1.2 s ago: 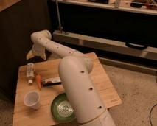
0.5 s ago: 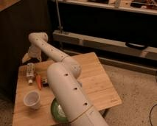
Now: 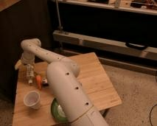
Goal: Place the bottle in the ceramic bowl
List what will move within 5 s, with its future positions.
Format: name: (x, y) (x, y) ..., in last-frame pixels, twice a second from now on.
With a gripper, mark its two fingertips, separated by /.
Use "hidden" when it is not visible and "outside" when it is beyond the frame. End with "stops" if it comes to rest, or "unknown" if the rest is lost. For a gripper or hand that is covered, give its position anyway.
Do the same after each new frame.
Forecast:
clear plastic bottle: (30, 73) (30, 73) (30, 73) (31, 73) (35, 73) (43, 75) (43, 75) (49, 81) (56, 89) (59, 95) (62, 100)
orange carrot: (39, 81) (39, 81) hidden hidden hidden (47, 84) (46, 87) stops
black and white eraser: (52, 82) hidden hidden hidden hidden (58, 83) stops
robot's right gripper: (33, 68)/(16, 70) (37, 66)/(22, 68) (38, 68)/(23, 70) (35, 70)/(27, 71) (37, 70)/(36, 70) (41, 71)/(40, 71) (40, 70)/(39, 70) (50, 78)/(49, 78) (58, 85)/(57, 85) (58, 90)/(57, 90) (62, 98)/(57, 99)

